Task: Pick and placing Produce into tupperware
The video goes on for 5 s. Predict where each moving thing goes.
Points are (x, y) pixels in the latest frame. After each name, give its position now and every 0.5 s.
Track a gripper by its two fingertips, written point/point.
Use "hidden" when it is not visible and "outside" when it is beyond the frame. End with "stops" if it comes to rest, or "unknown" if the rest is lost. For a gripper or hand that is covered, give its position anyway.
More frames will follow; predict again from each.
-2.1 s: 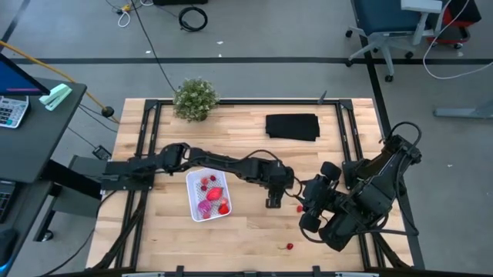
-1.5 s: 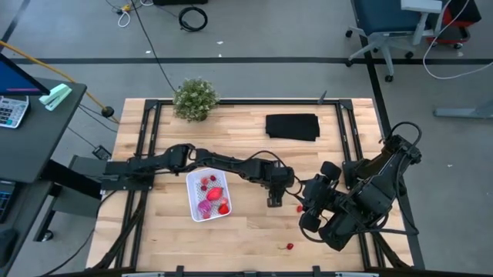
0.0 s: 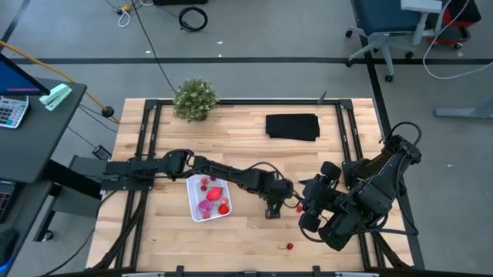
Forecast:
robot's left gripper: (279, 198)/(279, 198) (262, 201)/(262, 201) (236, 195)/(236, 195) (219, 192)/(219, 192) (216, 198)/(216, 198) (195, 194)/(195, 194) (210, 192)/(210, 192) (210, 188)/(210, 189) (209, 187)/(211, 190) (217, 182)/(219, 187) (228, 178)/(229, 183)
robot's right gripper: (294, 193)/(299, 181) (294, 194)/(299, 182) (293, 194)/(299, 182) (293, 194)/(299, 182) (293, 194)/(299, 182) (293, 194)/(299, 182) (293, 192)/(299, 180) (293, 192)/(299, 180) (293, 192)/(298, 180) (294, 196)/(299, 184) (293, 209)/(298, 198)

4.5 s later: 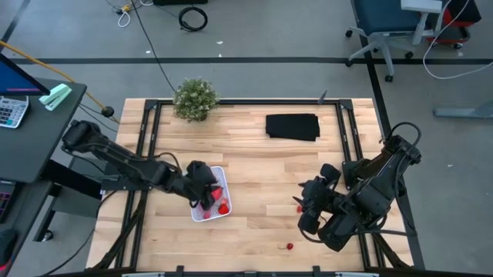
robot's left gripper: (217, 182)/(219, 187) (228, 178)/(229, 183) (221, 177)/(223, 182) stops
robot's right gripper: (294, 196)/(299, 184) (293, 209)/(298, 198) (302, 206)/(309, 199) (296, 209)/(303, 203) stops

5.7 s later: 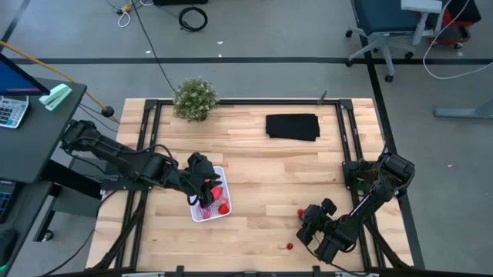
red strawberry: (300, 213) (300, 213) (298, 212) (296, 212) (275, 201) (248, 187) hidden hidden hidden (210, 214) (210, 214)
robot's left gripper: (220, 177)/(222, 182) (220, 177)/(222, 182) (220, 177)/(222, 182) (220, 177)/(222, 182) (220, 177)/(222, 182) (220, 177)/(222, 182) (221, 163)/(223, 169) (217, 160)/(219, 165) stops
robot's right gripper: (300, 217)/(305, 211) (298, 214)/(302, 208) (296, 212)/(301, 208) (295, 212)/(298, 208) (280, 198)/(284, 194) (245, 190)/(248, 185) (213, 212)/(214, 206) (212, 215)/(212, 207) (221, 205)/(222, 194) (269, 228)/(271, 216) (281, 263)/(282, 251)

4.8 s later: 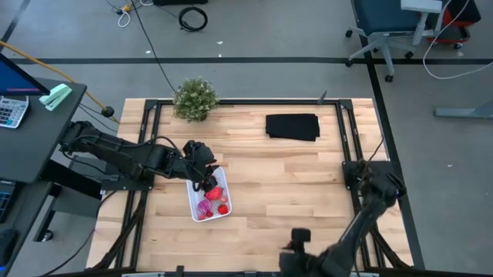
red cherry with stem: (290, 246) hidden hidden hidden (266, 225) (243, 210) hidden hidden (215, 205) stops
robot's left gripper: (216, 161)/(219, 166) (216, 161)/(219, 166) (216, 161)/(219, 166) (216, 161)/(219, 166) (216, 161)/(219, 166) (215, 161)/(218, 165) (213, 161)/(216, 165) (213, 161)/(215, 165) (212, 162)/(214, 165) (176, 144)/(177, 147) (177, 158)/(177, 161)
robot's right gripper: (281, 257)/(282, 246) (279, 257)/(280, 246) (277, 252)/(279, 243) (278, 247)/(278, 247) (262, 227)/(262, 226) (213, 222)/(213, 222) (205, 209)/(205, 208) (208, 210)/(209, 206) (232, 202)/(233, 197) (274, 176)/(276, 170) (301, 195)/(302, 188)

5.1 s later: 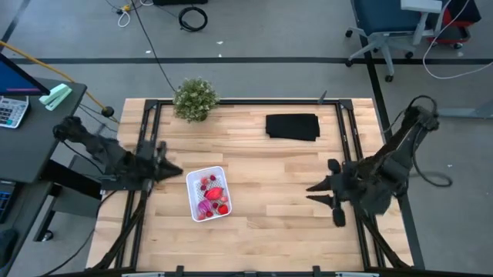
robot's left gripper: (183, 170)/(183, 172) (195, 177)/(195, 179) (198, 166)/(198, 167) (199, 150)/(200, 152) (201, 147)/(201, 148) (208, 149)/(208, 151) (204, 143)/(205, 145) (188, 145)/(188, 147) (184, 150)/(184, 151) (186, 151)/(186, 152) (190, 155)/(190, 156)
robot's right gripper: (305, 197)/(305, 190) (312, 192)/(311, 186) (310, 184)/(310, 179) (309, 169)/(309, 164) (303, 166)/(303, 161) (300, 167)/(300, 162) stops

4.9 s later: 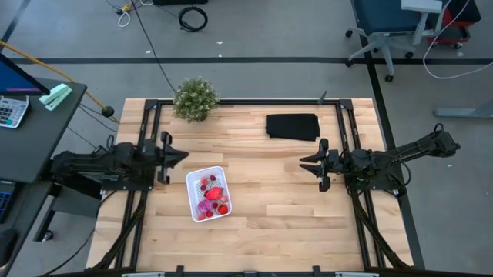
robot's left gripper: (188, 153)/(188, 154) (193, 158)/(193, 159) stops
robot's right gripper: (299, 165)/(299, 160) (299, 165)/(299, 160) (299, 163)/(299, 159) (301, 166)/(302, 162) (299, 164)/(300, 160) (302, 163)/(302, 159) (304, 154)/(306, 150) stops

